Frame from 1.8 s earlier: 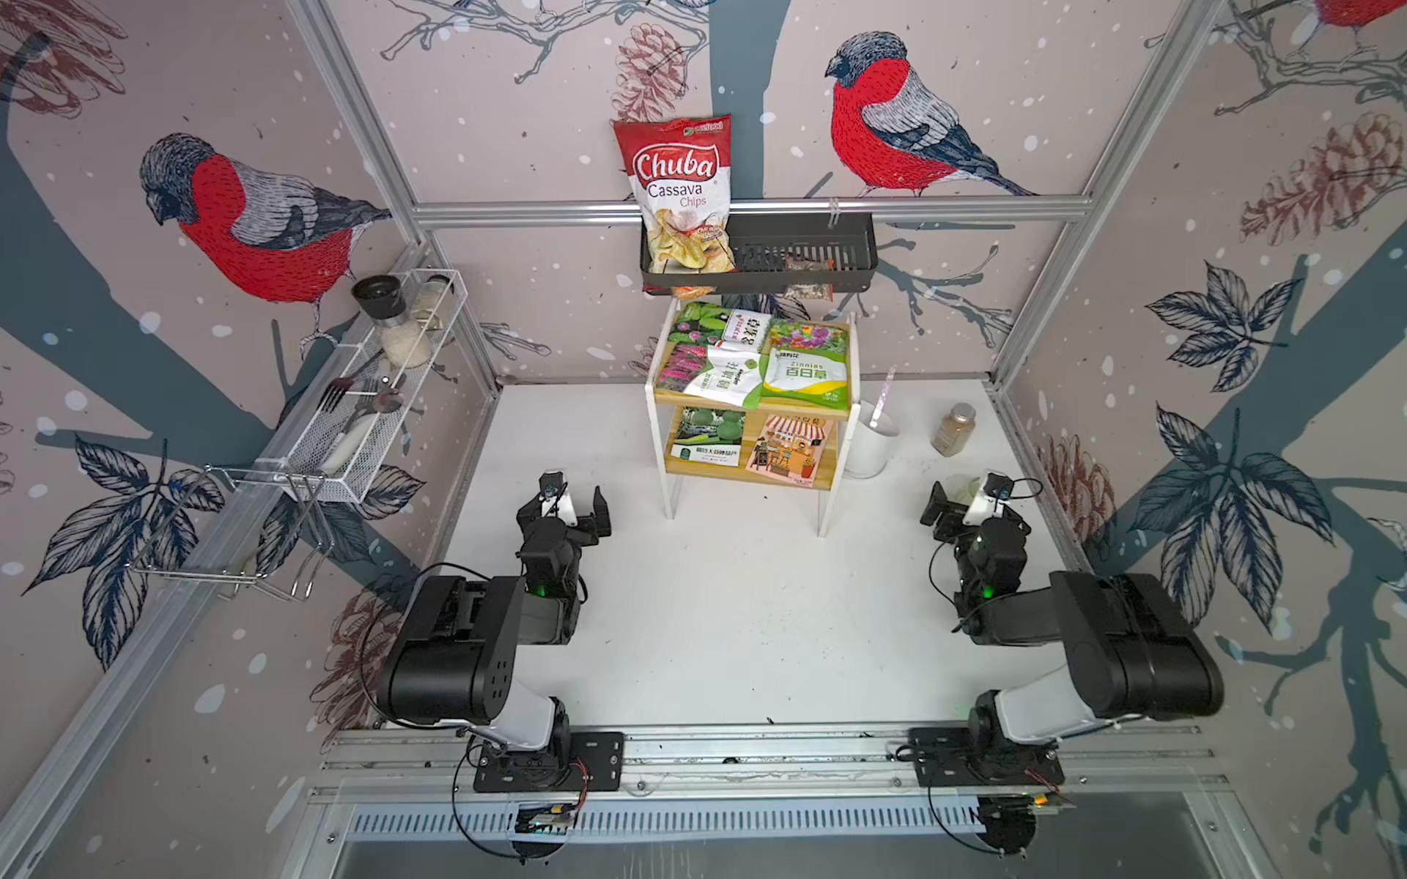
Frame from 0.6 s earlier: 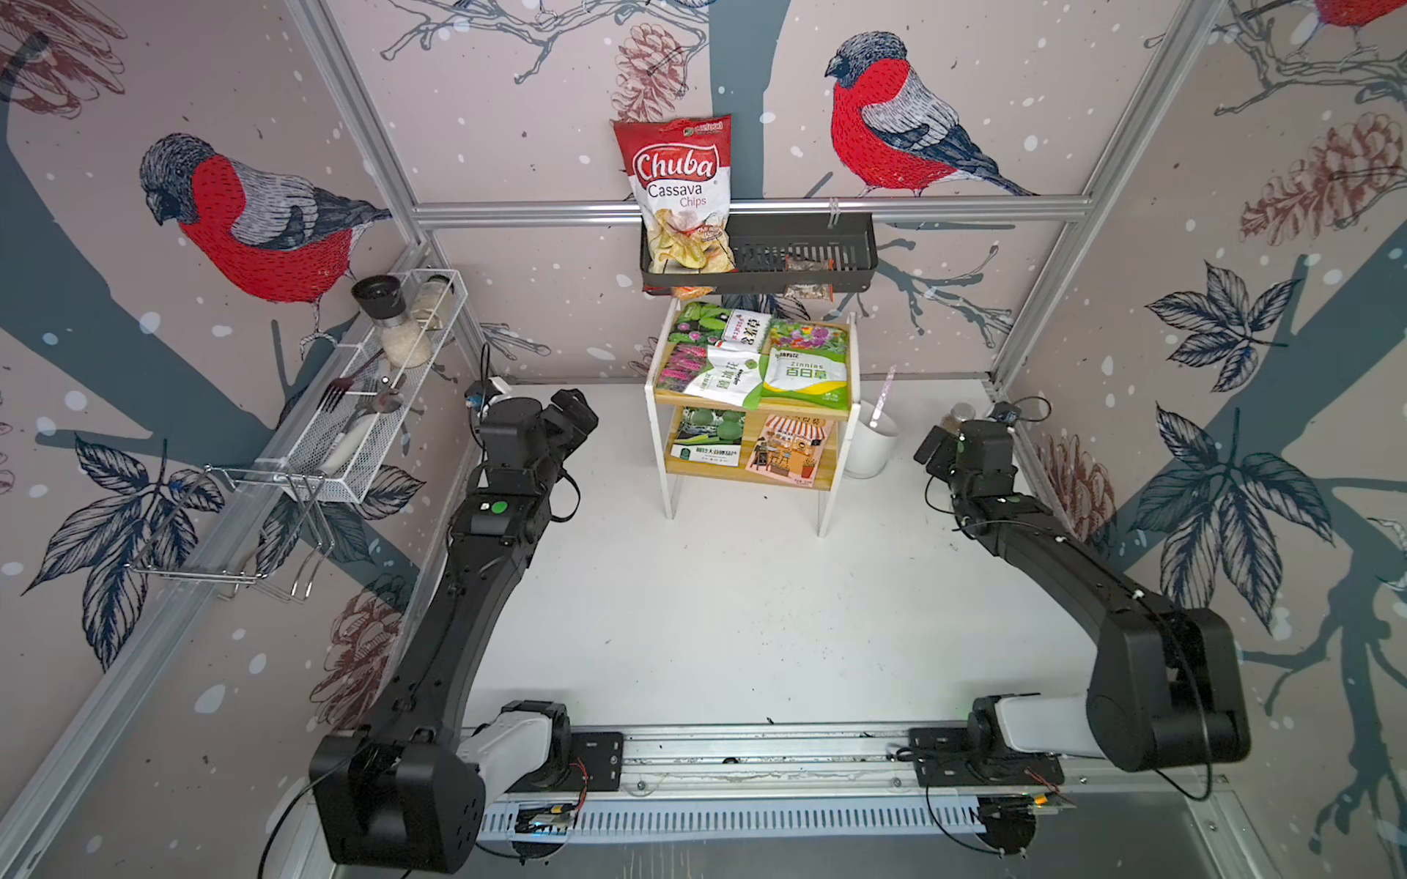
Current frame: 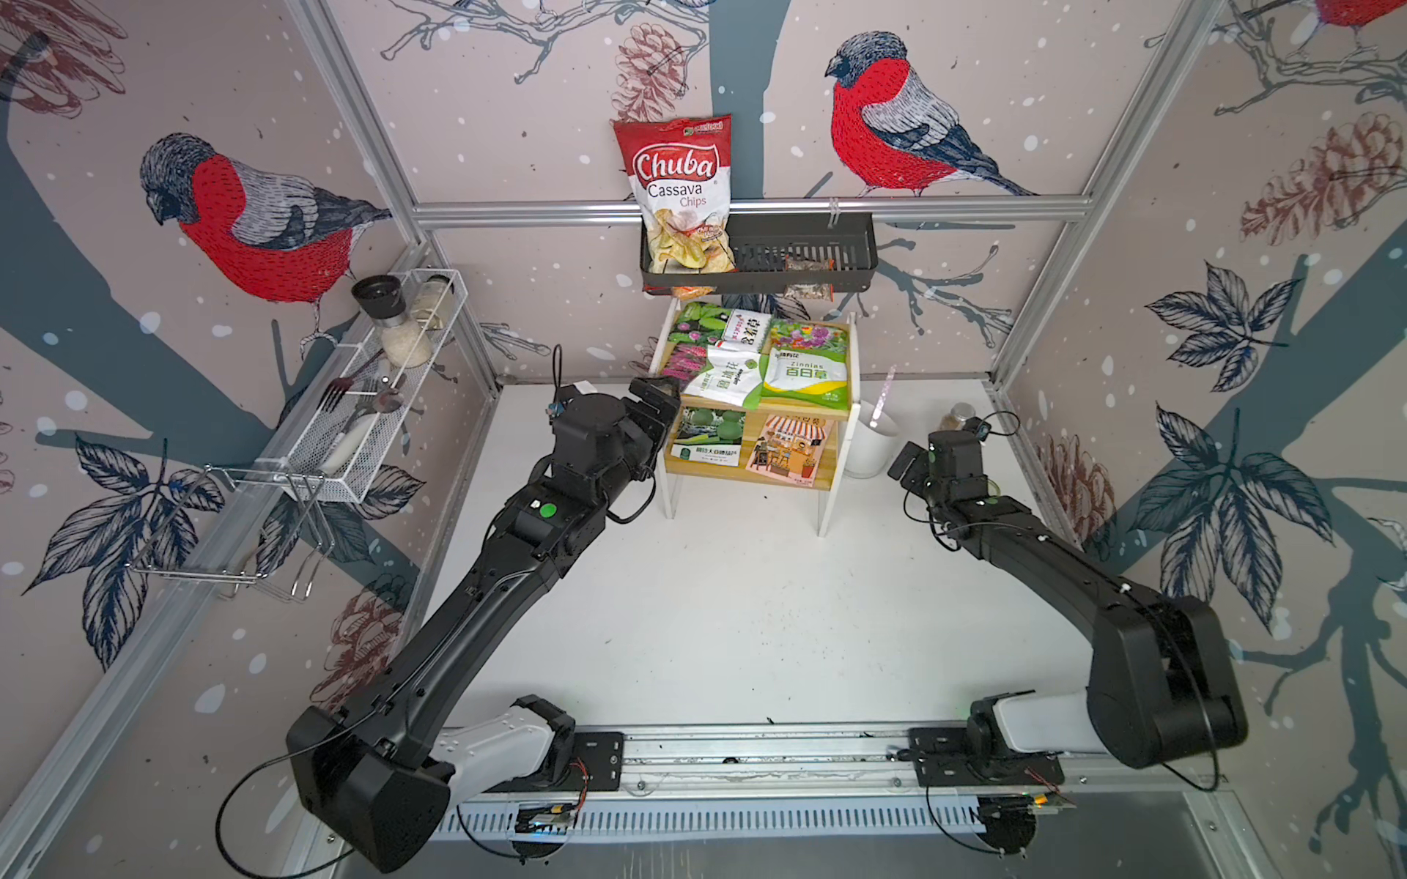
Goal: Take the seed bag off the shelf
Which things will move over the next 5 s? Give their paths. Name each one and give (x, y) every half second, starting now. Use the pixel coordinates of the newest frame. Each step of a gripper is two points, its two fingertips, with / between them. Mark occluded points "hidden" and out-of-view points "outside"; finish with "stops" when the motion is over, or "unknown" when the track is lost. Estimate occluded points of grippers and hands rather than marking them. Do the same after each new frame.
seed bag with pink flowers: (710, 374) (710, 374) (710, 374) (709, 376) (708, 379) (707, 381) (703, 384) (686, 369) (615, 373) (574, 446) (588, 552)
robot's left gripper: (657, 427)/(675, 379) (691, 410)/(708, 363) (699, 417)/(714, 377) (698, 416)/(708, 391) (699, 411)/(707, 390) (697, 415)/(703, 401) (699, 404)/(699, 403) (687, 374)/(687, 372) (626, 385)/(627, 383) (570, 441)/(570, 439) (594, 561)/(594, 559)
robot's right gripper: (903, 454)/(951, 481) (899, 458)/(946, 485) (896, 460)/(942, 488) (894, 466)/(939, 495) (894, 470)/(939, 499) (893, 470)/(937, 500) (893, 470)/(938, 500) (887, 468)/(931, 498) (878, 468)/(923, 496) (868, 475)/(913, 502) (859, 486)/(906, 510)

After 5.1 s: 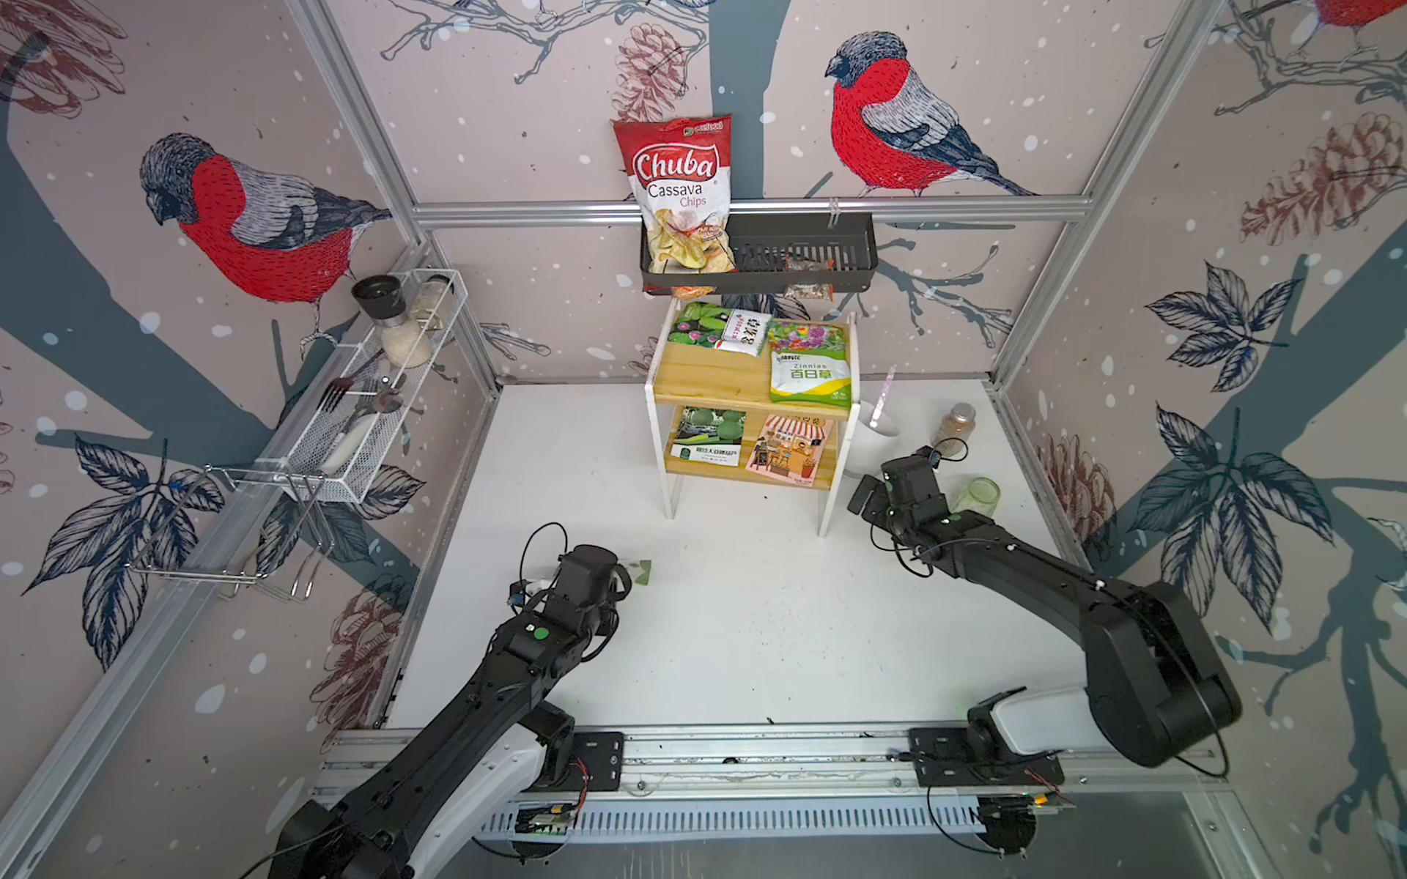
seed bag with pink flowers: (594, 574) (622, 583) (635, 588) (638, 590) (643, 591) (653, 590) (662, 589) (661, 596) (655, 604) (630, 610) (605, 617)
robot's left gripper: (604, 577)/(604, 575) (647, 625)/(648, 583) (667, 539)/(705, 510) (620, 557)/(669, 562) (616, 577)/(663, 580) (615, 576)/(655, 561) (634, 585)/(665, 560) (655, 560)/(702, 560) (656, 578)/(700, 584) (639, 582)/(684, 579) (609, 559)/(658, 551)

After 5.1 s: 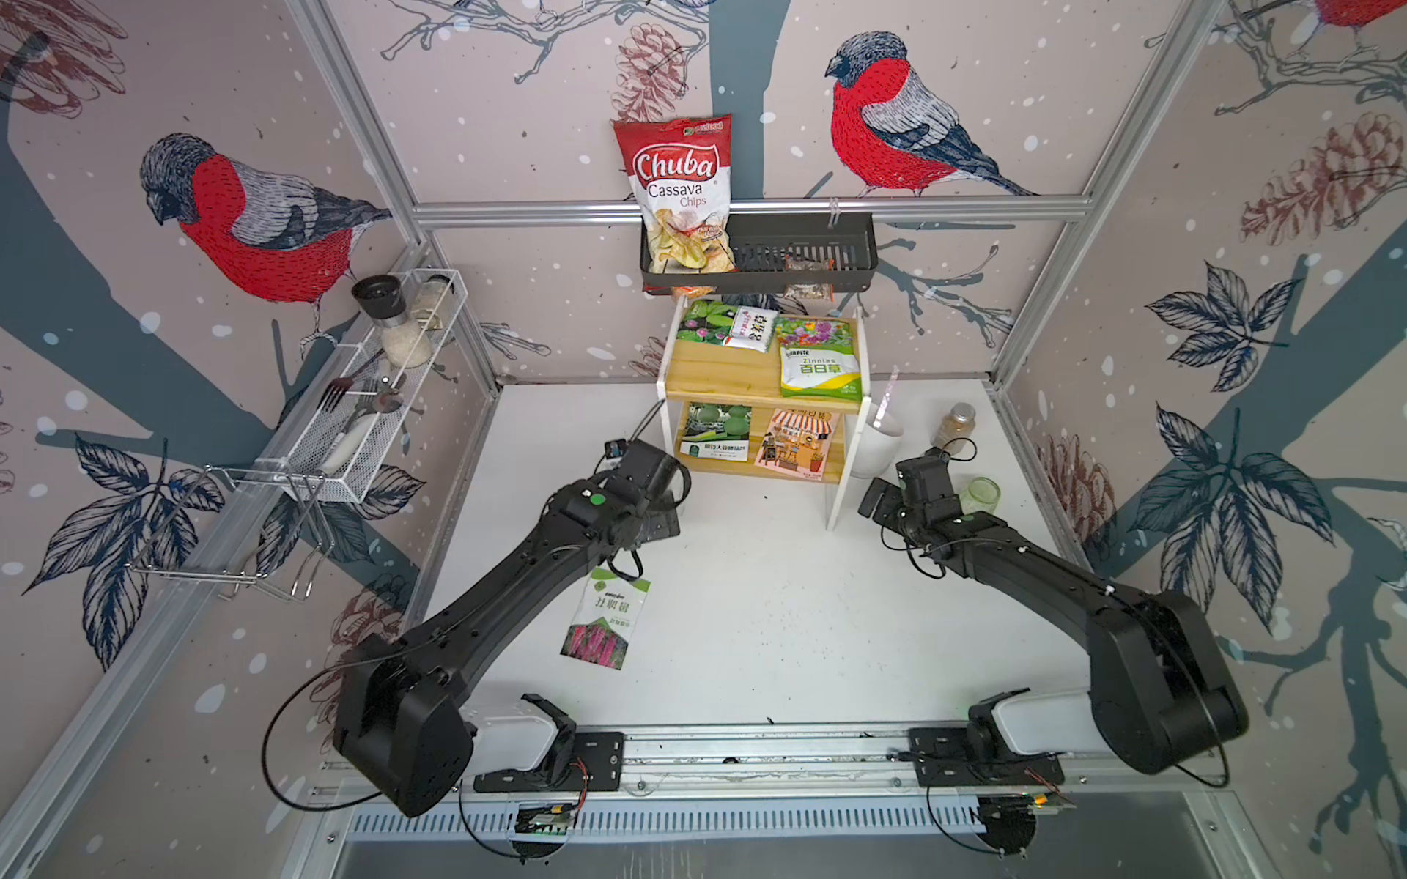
robot's left gripper: (611, 525)/(662, 514) (690, 466)/(736, 439) (768, 413)/(803, 377) (780, 411)/(813, 371) (782, 418)/(813, 373) (786, 413)/(805, 386) (777, 413)/(792, 393) (781, 411)/(792, 396) (774, 417)/(805, 373) (766, 423)/(798, 377) (764, 424)/(791, 384)

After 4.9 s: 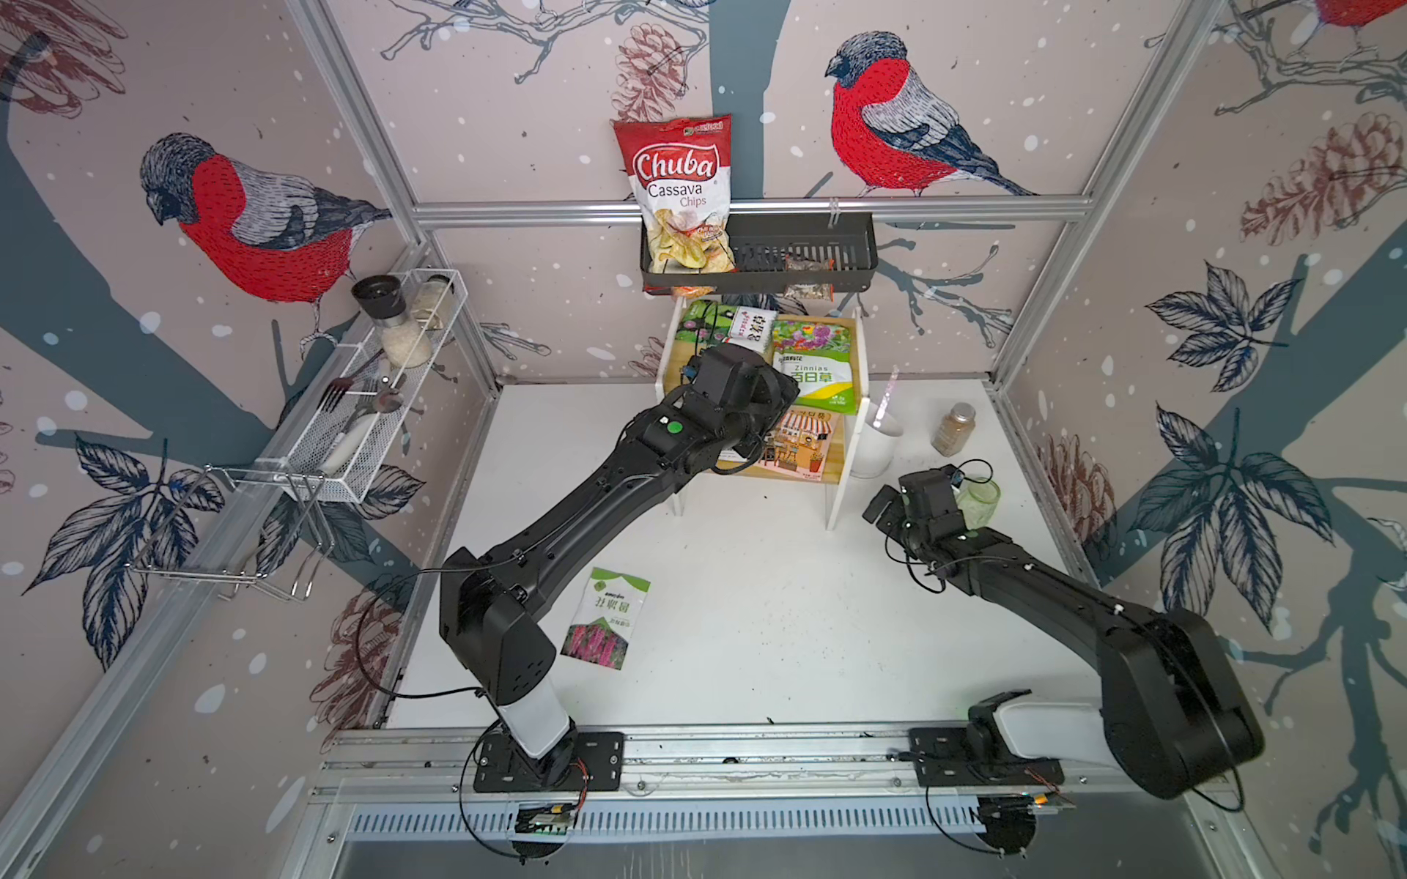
green and yellow flower seed bag: (813, 367) (796, 369) (794, 369) (795, 367) (798, 371) (800, 371) (795, 369) (780, 362) (778, 338) (774, 353) (764, 379)
robot's left gripper: (766, 423)/(793, 383) (755, 424)/(777, 389) (763, 411)/(778, 386) (763, 408)/(773, 391) (767, 408)/(774, 395) (767, 402)/(769, 400) (766, 392)/(766, 390) (754, 366)/(755, 365) (769, 328)/(770, 327) (777, 329)/(778, 327) (755, 348)/(756, 347)
robot's right gripper: (873, 501)/(917, 532) (871, 504)/(915, 534) (870, 502)/(914, 531) (871, 502)/(915, 531) (871, 505)/(915, 534) (869, 505)/(913, 534) (869, 504)/(913, 534) (867, 501)/(910, 531) (860, 497)/(905, 526) (865, 455)/(907, 486) (874, 428)/(913, 460)

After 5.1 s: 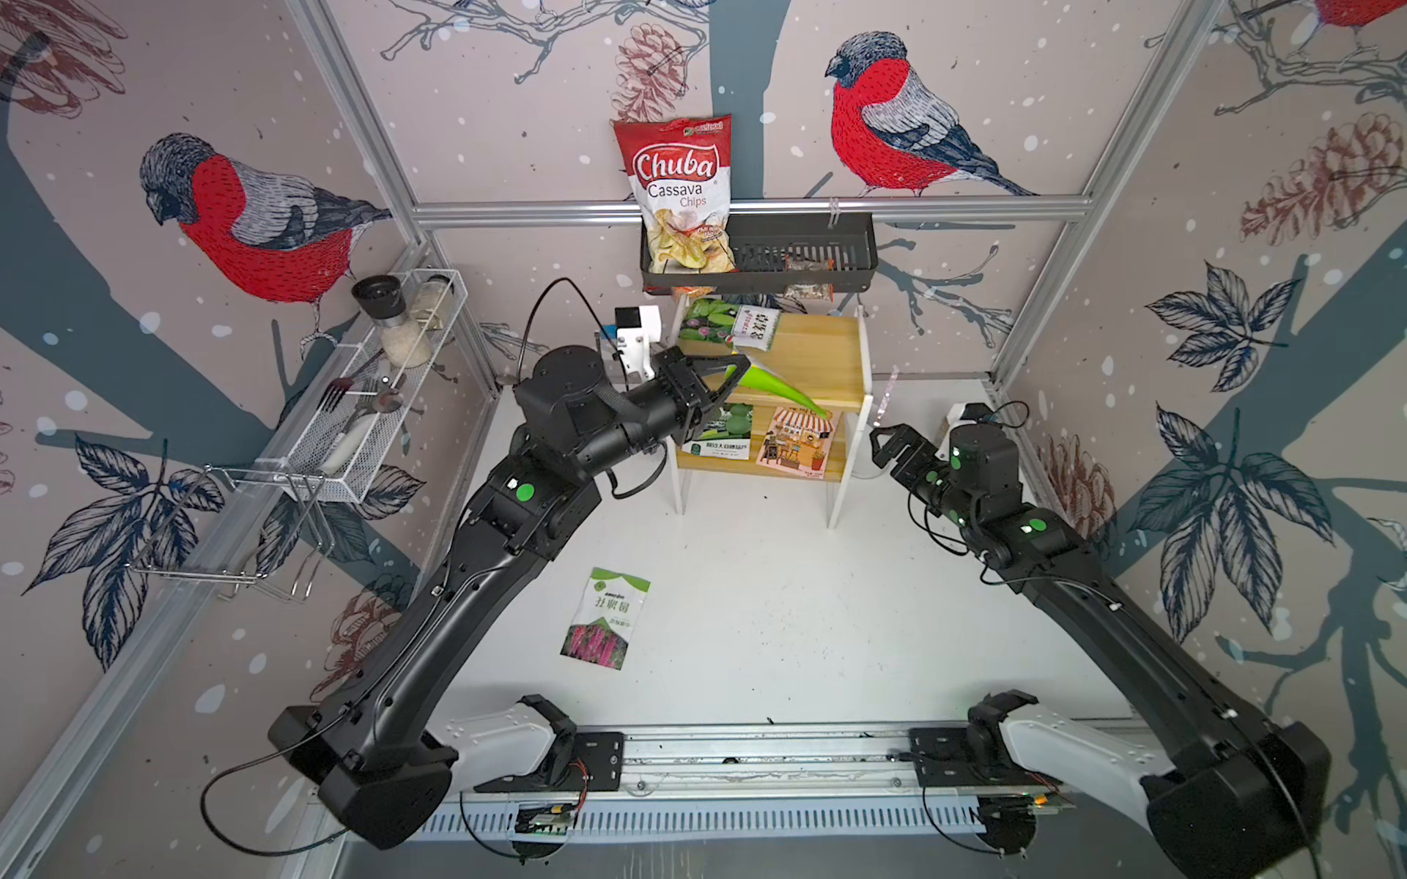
green and yellow flower seed bag: (763, 382) (724, 511) (701, 571) (688, 594) stops
white seed bag with green leaves: (728, 325) (728, 325) (728, 325) (728, 325) (728, 325) (728, 325) (728, 325) (728, 325) (736, 327) (780, 343) (794, 347)
robot's left gripper: (746, 363)/(747, 362) (713, 506)/(714, 505) (678, 586)/(679, 584) (655, 634)/(659, 616) (638, 586)/(663, 549) (696, 384)/(711, 372) (736, 281)/(756, 261) (747, 321)/(766, 301) (760, 334)/(779, 314) (794, 357)/(815, 338) (787, 342)/(808, 320)
robot's right gripper: (873, 432)/(912, 464) (866, 463)/(905, 493) (856, 479)/(896, 510) stops

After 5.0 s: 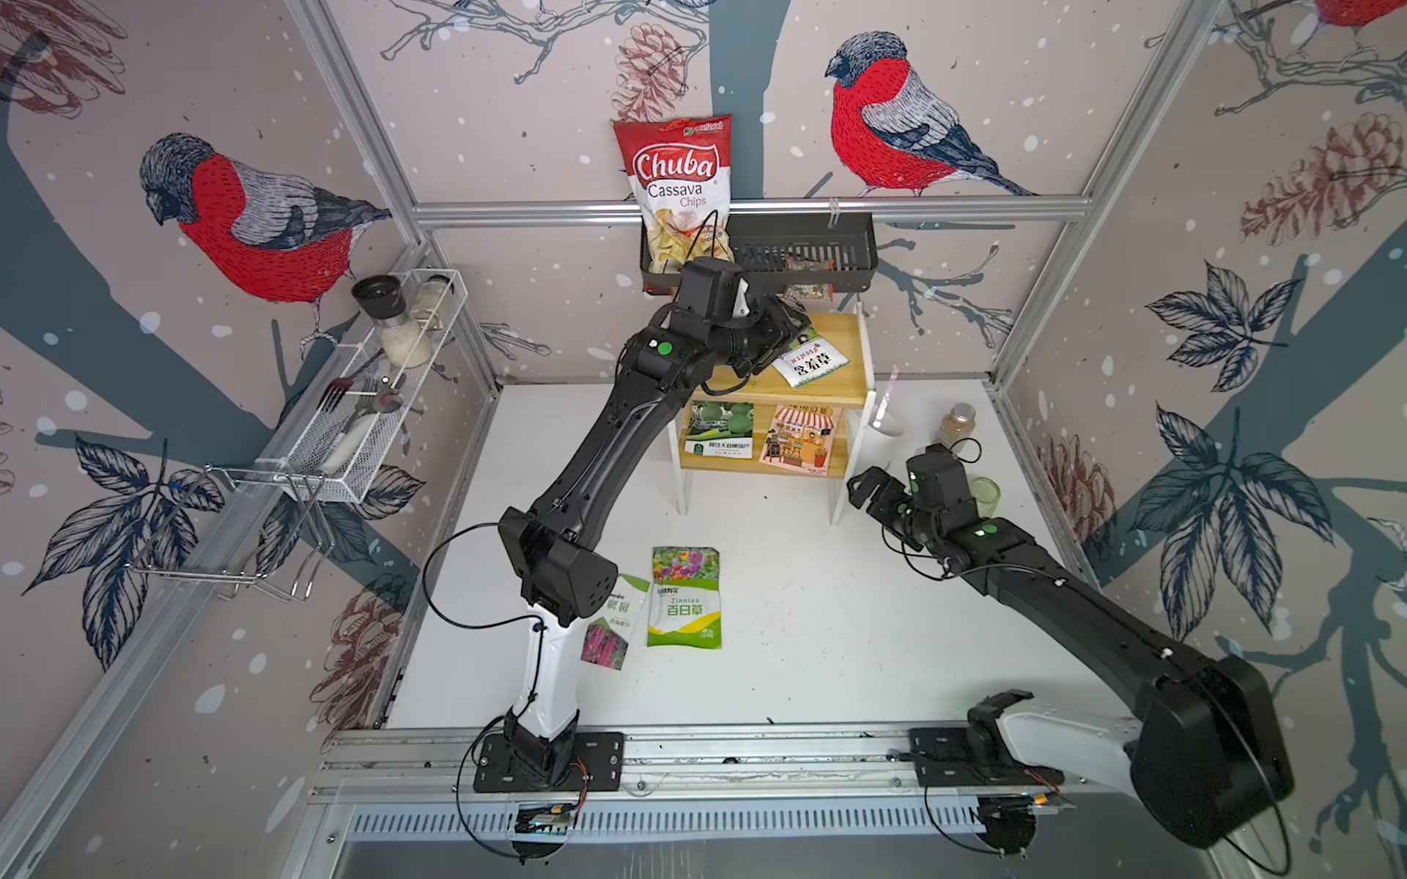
robot's left gripper: (787, 342)/(808, 320) (777, 315)/(796, 297) (757, 325)/(777, 306) (743, 345)/(766, 326) (731, 314)/(754, 295) (655, 331)/(677, 310) (639, 336)/(660, 315) (630, 352)/(649, 330) (631, 350)/(650, 328) (668, 335)/(690, 315) (668, 339)/(690, 319)
robot's right gripper: (850, 482)/(890, 512) (846, 478)/(887, 508) (842, 482)/(884, 509) (847, 480)/(889, 507) (895, 416)/(936, 438) (861, 295)/(908, 311) (784, 274)/(830, 282) (758, 306)/(801, 312) (735, 321)/(779, 321) (755, 292)/(796, 296) (713, 345)/(746, 348)

